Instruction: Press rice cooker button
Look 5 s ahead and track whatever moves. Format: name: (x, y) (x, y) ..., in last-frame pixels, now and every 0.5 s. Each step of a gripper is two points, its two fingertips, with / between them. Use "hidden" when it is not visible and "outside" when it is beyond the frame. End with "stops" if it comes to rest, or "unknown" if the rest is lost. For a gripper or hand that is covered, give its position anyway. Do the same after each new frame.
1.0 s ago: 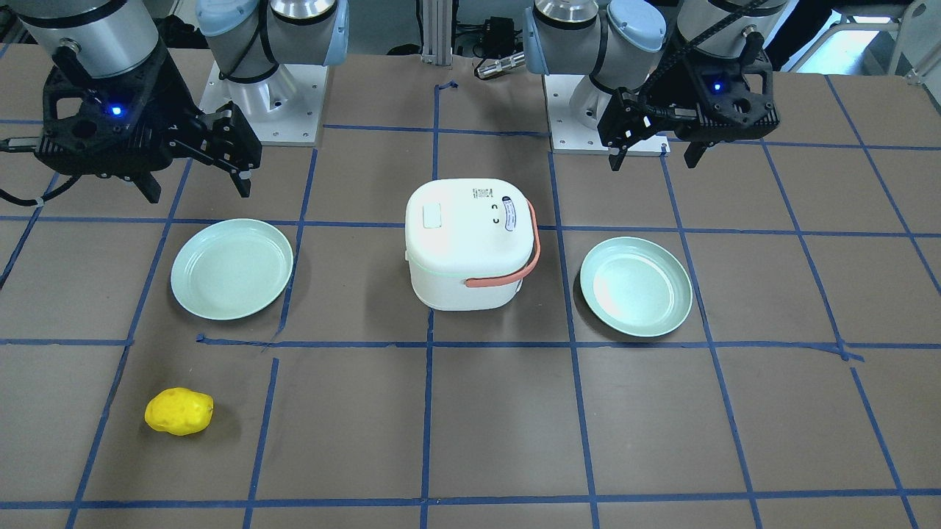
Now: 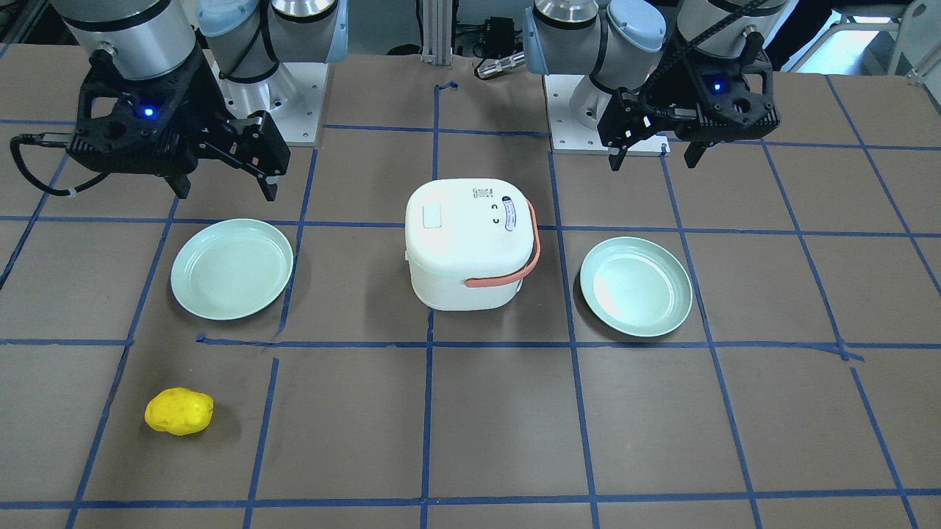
white rice cooker lid: (469, 222) (469, 222) (469, 222) (469, 222) (469, 222) (469, 222) (469, 222) (491, 208) (517, 191) (534, 181) (534, 181)
robot's right gripper: (268, 196)/(189, 192) (333, 201)/(261, 190) (373, 202)/(307, 191) (396, 206)/(373, 204) (423, 220)/(422, 220) (424, 221)/(424, 221) (430, 216)/(430, 216) (417, 205)/(416, 205) (376, 210)/(358, 210) (353, 214)/(280, 219) (313, 223)/(231, 232)

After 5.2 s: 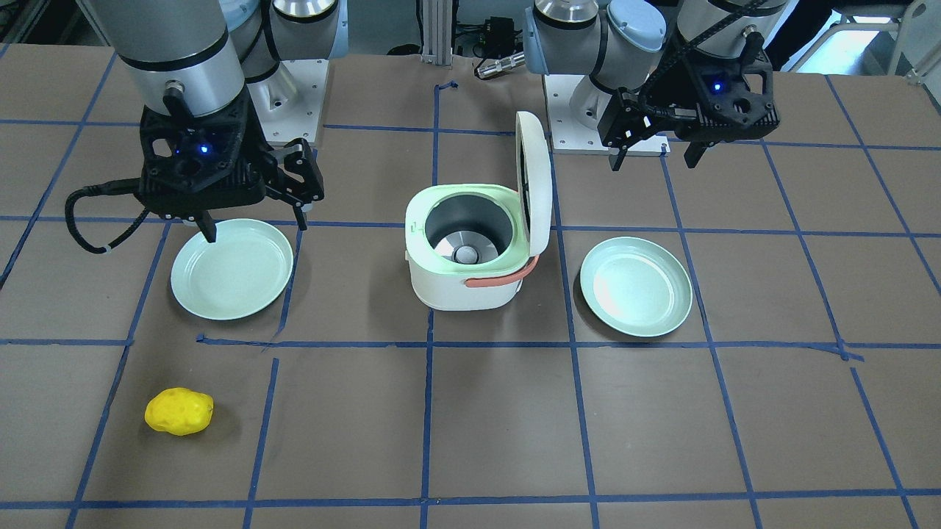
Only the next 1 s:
robot's right gripper: (298, 226)/(215, 235) (274, 224)/(190, 235) (264, 214)/(178, 224)

